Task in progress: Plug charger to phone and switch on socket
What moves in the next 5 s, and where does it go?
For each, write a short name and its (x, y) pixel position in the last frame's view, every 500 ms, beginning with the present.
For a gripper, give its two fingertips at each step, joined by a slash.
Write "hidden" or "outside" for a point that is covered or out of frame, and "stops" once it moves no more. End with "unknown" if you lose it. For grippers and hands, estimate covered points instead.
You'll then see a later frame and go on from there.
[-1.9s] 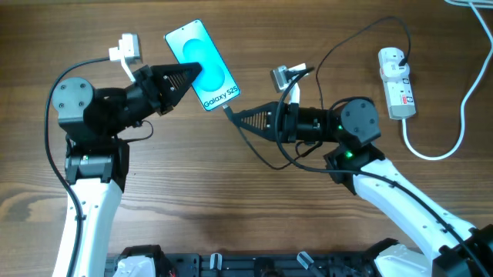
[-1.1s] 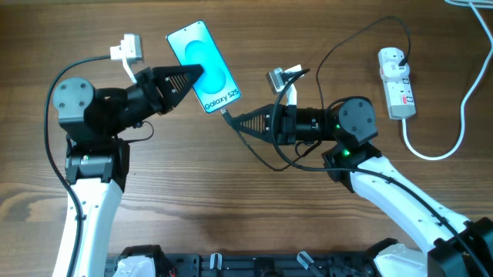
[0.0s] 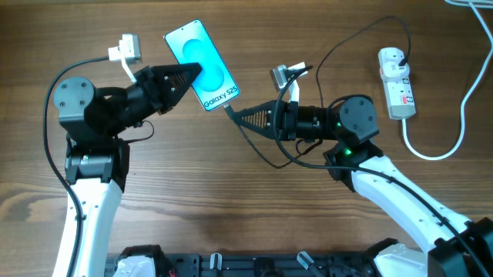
turquoise Galaxy S25 phone: (201, 65) (201, 65) (201, 65) (201, 65) (202, 65) (213, 73) (216, 75) (218, 78) (219, 82) (221, 86) (211, 87)
black charging cable plug: (229, 111) (229, 111) (229, 110) (229, 109) (229, 110) (236, 119) (240, 120) (244, 122) (245, 126) (246, 128) (239, 127)
robot's left gripper: (199, 67)/(199, 67) (199, 67)/(199, 67) (199, 67)/(199, 67) (199, 67)/(199, 67) (200, 66)/(200, 66) (212, 80)/(212, 80) (218, 88)/(218, 88) (216, 86)/(217, 86) (218, 93)/(219, 93) (222, 96)/(222, 96) (223, 103)/(223, 103)
robot's right gripper: (235, 117)/(235, 117) (235, 118)/(235, 118) (235, 117)/(235, 117) (234, 116)/(234, 116) (233, 115)/(233, 115) (240, 123)/(240, 123) (244, 124)/(244, 123) (245, 130)/(245, 130) (246, 134)/(246, 134) (246, 133)/(246, 133) (244, 125)/(244, 125)

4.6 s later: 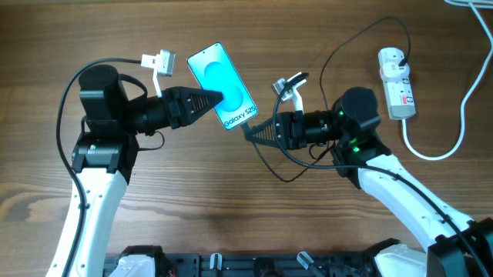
turquoise Galaxy S25 phone: (222, 86) (209, 88) (229, 111) (250, 118) (248, 116) (251, 118) (250, 120) (249, 120) (249, 119) (254, 115) (257, 113)
black charging cable plug: (246, 129) (237, 126) (249, 145) (263, 149) (262, 147) (263, 148) (262, 149) (260, 149) (260, 149) (263, 144) (264, 142)
robot's left gripper: (222, 98)/(223, 98) (209, 99)/(209, 99) (237, 120)/(237, 120) (248, 124)/(248, 124) (247, 123)/(247, 123) (248, 124)/(248, 124) (245, 126)/(246, 125) (243, 126)/(252, 122) (242, 126)/(253, 121) (240, 115)/(251, 110) (194, 144)/(218, 130)
robot's right gripper: (246, 135)/(246, 135) (249, 119)/(249, 119) (282, 119)/(295, 122) (312, 167)/(334, 174) (311, 175)/(335, 184) (313, 177)/(336, 186) (308, 175)/(341, 187) (307, 173)/(341, 186) (307, 173)/(341, 186) (307, 174)/(342, 187) (304, 162)/(337, 174)

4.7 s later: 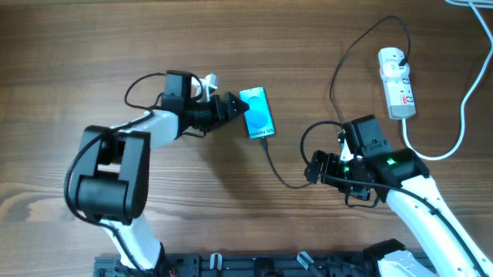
robot's left gripper: (231, 119)/(248, 110) (175, 170)/(204, 160) (145, 217)/(183, 223) (150, 237)/(186, 237) stops
robot's right gripper: (307, 172)/(341, 185) (302, 156)/(335, 168) (338, 121)/(361, 135) (421, 100)/(421, 101) (406, 78)/(406, 78) (407, 79)/(407, 80) (406, 80)/(406, 80) (411, 89)/(411, 89) (411, 76)/(411, 77) (413, 78)/(413, 79) (408, 82)/(409, 83)

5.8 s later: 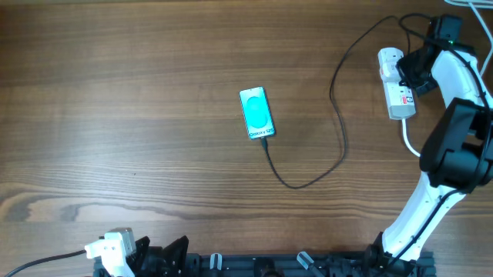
robot's left gripper: (150, 237)/(186, 237) (150, 237)/(186, 237) (150, 237)/(186, 237) (150, 237)/(186, 237) (150, 237)/(186, 237) (150, 237)/(186, 237) (150, 237)/(186, 237) (150, 237)/(186, 237) (150, 237)/(186, 237) (152, 212)/(189, 215) (129, 149)/(170, 146)
robot's right gripper: (407, 79)/(407, 79) (411, 78)/(411, 79) (408, 79)/(408, 79) (470, 74)/(470, 74) (462, 270)/outside (424, 163)/(455, 183) (391, 132)/(409, 142) (376, 137)/(410, 143) (373, 138)/(412, 142) stops

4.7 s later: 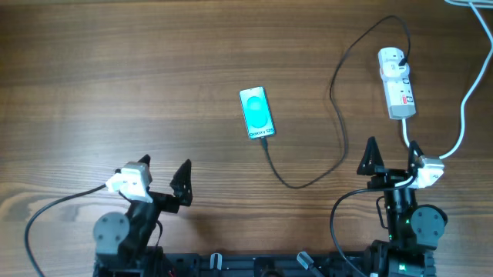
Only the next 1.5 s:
robot's left gripper: (149, 155)/(188, 161) (126, 147)/(168, 144) stops

